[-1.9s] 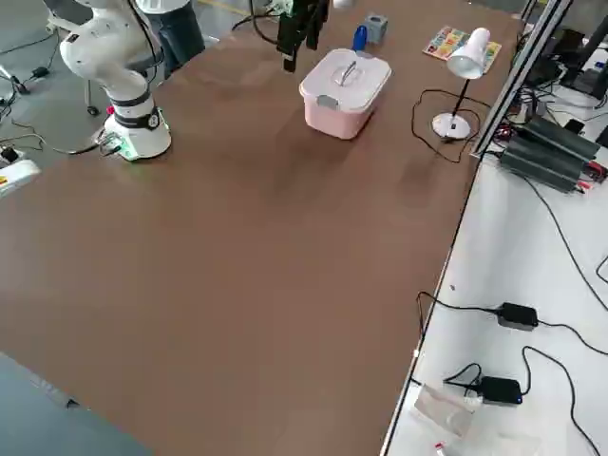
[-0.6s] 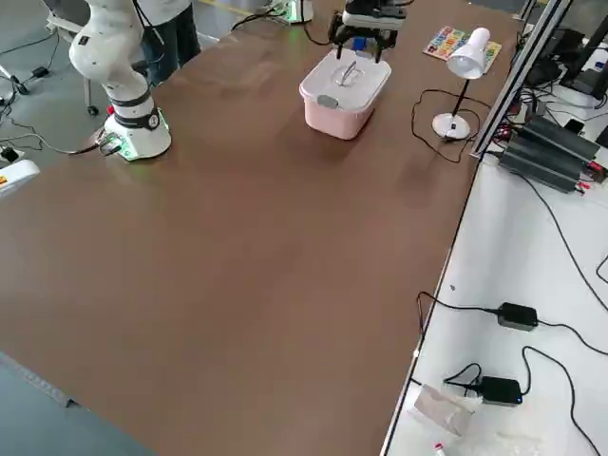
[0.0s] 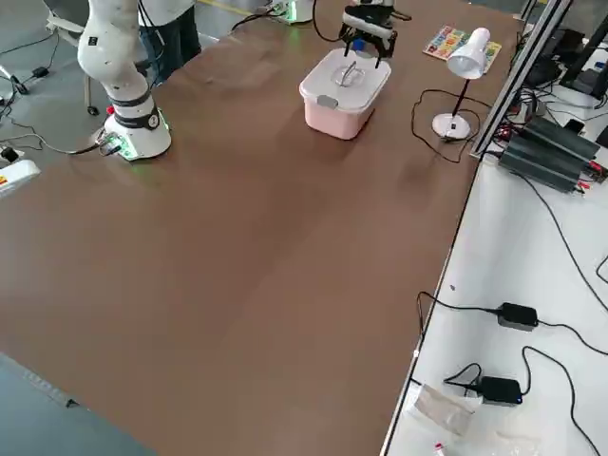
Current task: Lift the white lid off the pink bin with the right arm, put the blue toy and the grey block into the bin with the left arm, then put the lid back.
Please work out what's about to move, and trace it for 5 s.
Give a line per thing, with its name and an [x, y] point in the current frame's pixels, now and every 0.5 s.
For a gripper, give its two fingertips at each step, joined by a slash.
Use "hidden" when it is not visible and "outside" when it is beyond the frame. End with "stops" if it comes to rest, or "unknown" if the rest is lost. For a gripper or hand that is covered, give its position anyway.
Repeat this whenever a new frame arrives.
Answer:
white lid with handle: [345, 79] [345, 79] [345, 79] [345, 79] [345, 79] [345, 79] [345, 75] [346, 69] [343, 69] [339, 83] [333, 101]
blue toy: [360, 39] hidden hidden hidden hidden hidden hidden [381, 19] [394, 4] hidden hidden
left gripper: [345, 57]/[376, 68] [342, 58]/[371, 70] [340, 60]/[367, 71] [335, 68]/[360, 80] [341, 74]/[355, 80] [345, 74]/[352, 77] [346, 69]/[351, 70] [347, 61]/[351, 63] [345, 61]/[350, 63] [341, 73]/[345, 75] [335, 89]/[340, 91]
right gripper: outside outside outside [372, 28]/[390, 23] [367, 35]/[384, 31] [364, 38]/[377, 38] [368, 29]/[379, 32] [376, 15]/[387, 18] outside outside [392, 15]/[412, 16]

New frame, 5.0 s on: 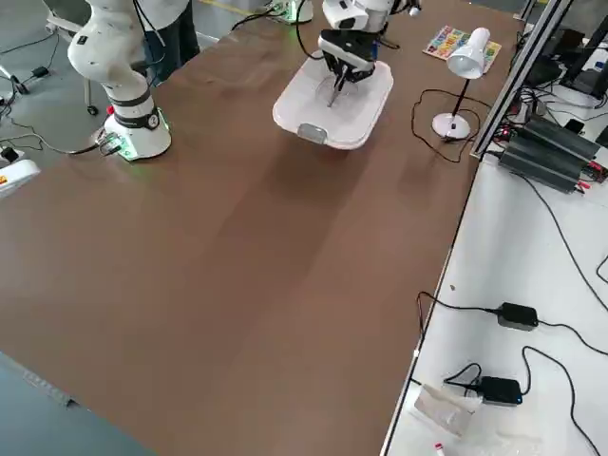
right gripper: [392, 15]/[412, 16] [396, 14]/[411, 21] [399, 14]/[410, 26] [391, 17]/[402, 29] [377, 24]/[391, 31] [368, 27]/[383, 32] [368, 27]/[383, 32] [368, 26]/[382, 31] [368, 26]/[382, 30] outside outside

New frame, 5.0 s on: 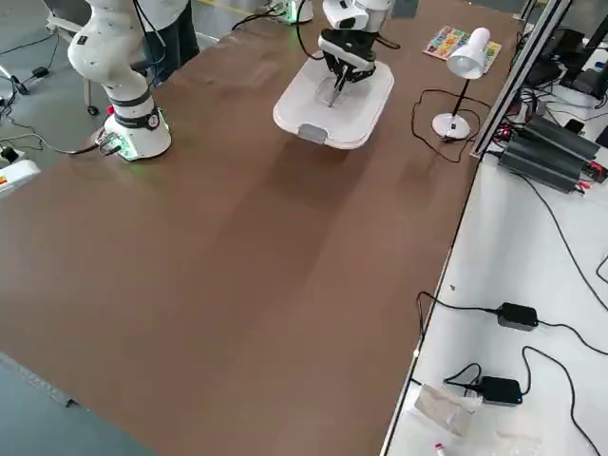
white lid with handle: [333, 101] [334, 100] [334, 100] [337, 96] [344, 86] [346, 81] stops
left gripper: [335, 89]/[340, 91] [336, 89]/[341, 91] [336, 89]/[341, 91] [339, 86]/[343, 88] [345, 77]/[349, 79] stops

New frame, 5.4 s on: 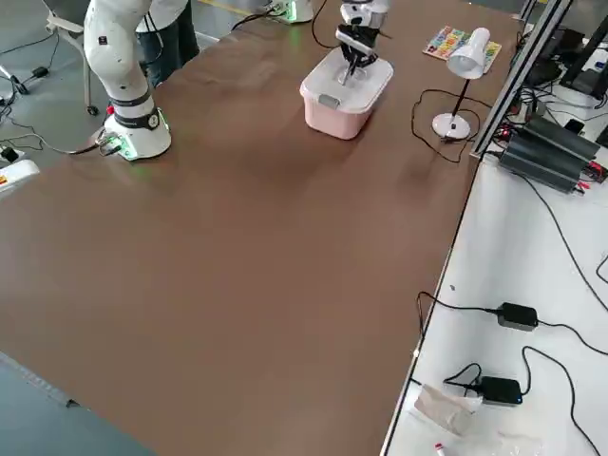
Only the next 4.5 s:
left gripper: [348, 74]/[352, 76] [345, 74]/[352, 77] [343, 72]/[353, 76] [341, 61]/[359, 66] [338, 49]/[364, 56] [330, 48]/[359, 53] [310, 63]/[340, 58] [291, 77]/[320, 64] [281, 75]/[311, 59] [274, 69]/[304, 51]

